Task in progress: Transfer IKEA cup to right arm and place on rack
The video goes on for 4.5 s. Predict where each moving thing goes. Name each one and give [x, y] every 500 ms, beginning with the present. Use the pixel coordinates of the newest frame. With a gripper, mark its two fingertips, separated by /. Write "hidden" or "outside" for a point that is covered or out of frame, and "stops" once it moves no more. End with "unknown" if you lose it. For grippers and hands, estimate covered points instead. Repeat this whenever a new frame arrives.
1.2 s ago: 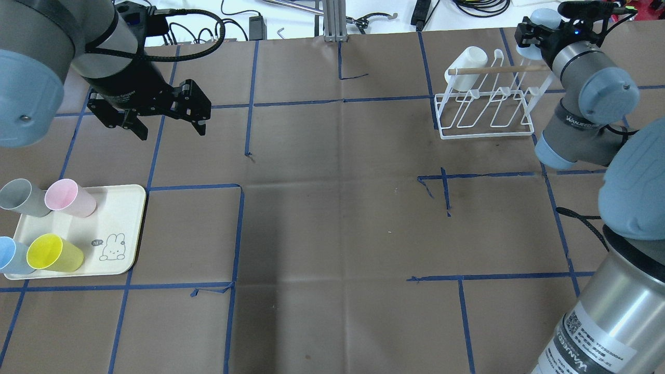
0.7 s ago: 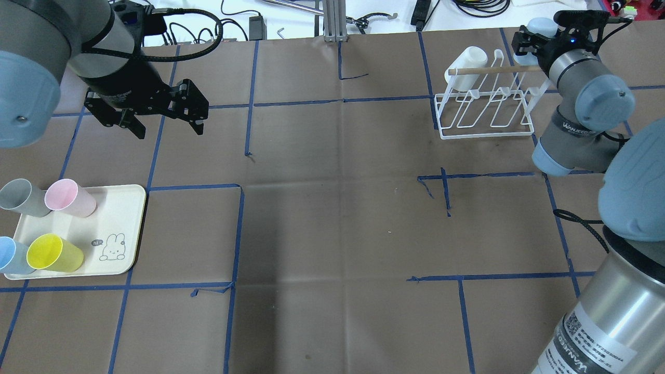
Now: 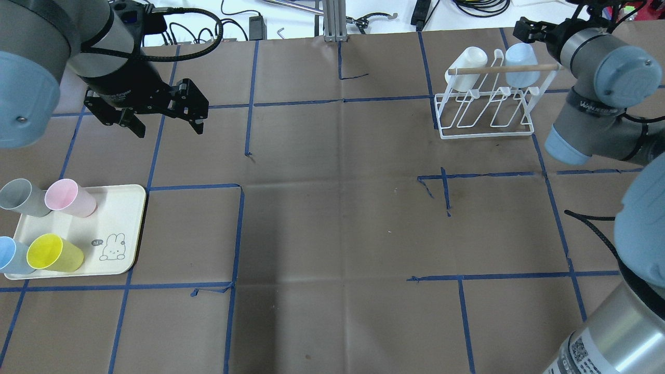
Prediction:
robot's right gripper: [523, 21]/[564, 23] [515, 22]/[558, 26] [489, 49]/[533, 54] [474, 80]/[521, 85] [452, 111]/[505, 118] [446, 131]/[502, 136] [445, 134]/[502, 138] stops

